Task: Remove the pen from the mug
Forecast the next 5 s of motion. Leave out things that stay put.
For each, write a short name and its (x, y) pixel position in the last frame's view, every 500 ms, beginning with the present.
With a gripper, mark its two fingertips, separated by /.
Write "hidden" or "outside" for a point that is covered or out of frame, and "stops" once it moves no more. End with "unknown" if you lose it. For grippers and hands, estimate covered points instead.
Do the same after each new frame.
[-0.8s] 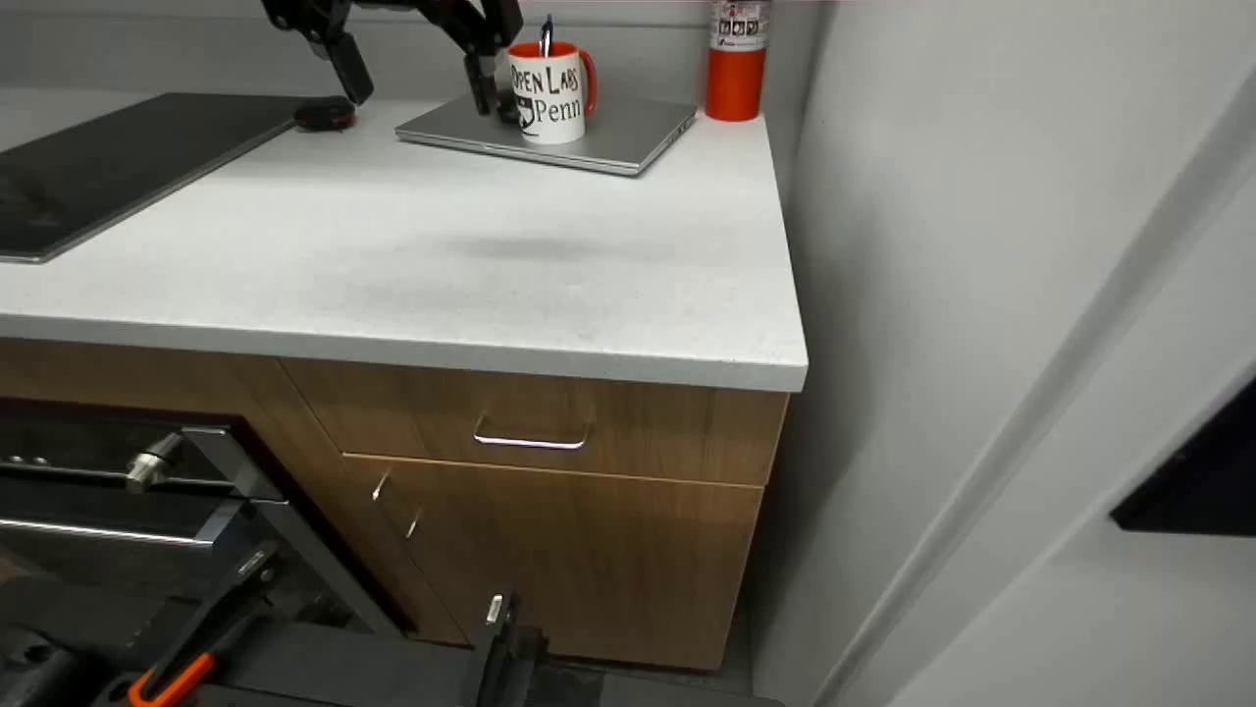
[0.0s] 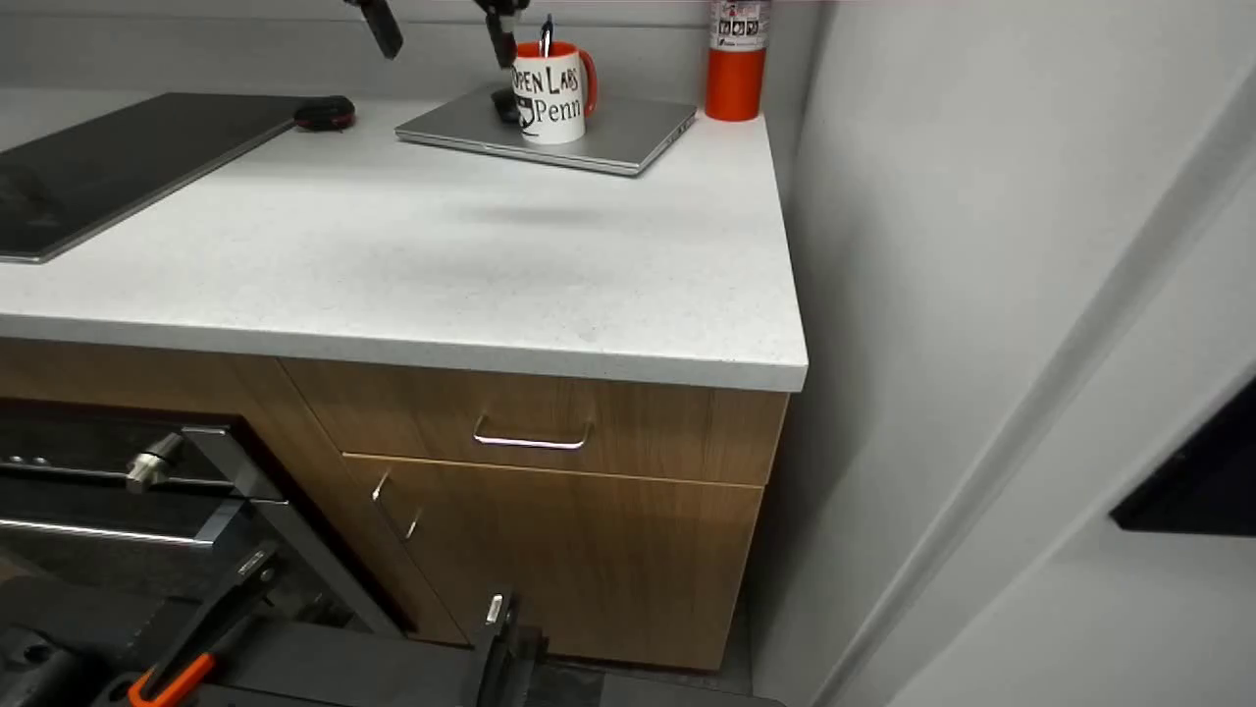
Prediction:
black robot gripper: (392, 55)/(504, 65) (409, 34)/(513, 43) (425, 14)/(522, 21) (436, 0)/(528, 6) outside outside (479, 11)/(557, 20) (484, 18)/(560, 26) (506, 26)/(564, 31) (533, 26)/(558, 28) (548, 11)/(560, 13)

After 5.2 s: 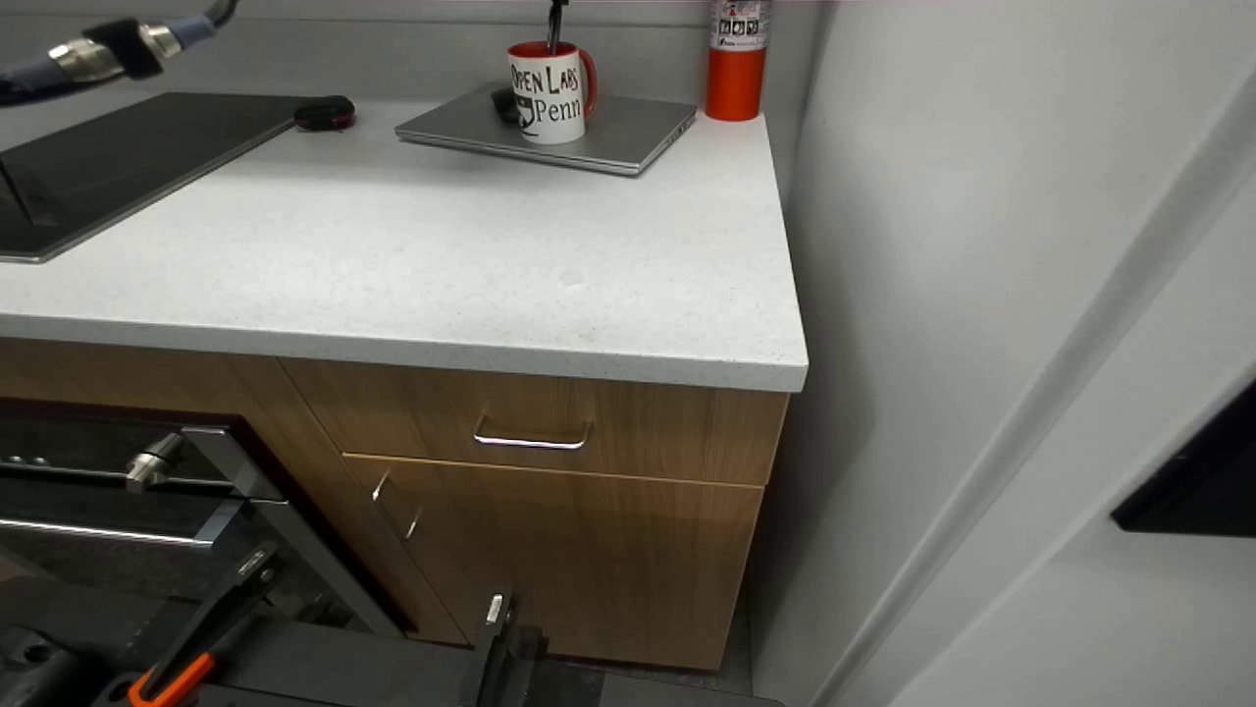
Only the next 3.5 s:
black pen: (552, 43) (583, 30) (614, 17) (614, 60) (595, 139) (576, 219) (567, 245) (565, 245)
black robot gripper: (552, 4)/(563, 6) outside outside outside outside (583, 175)/(618, 179) (569, 158)/(629, 170) (557, 145)/(638, 163)

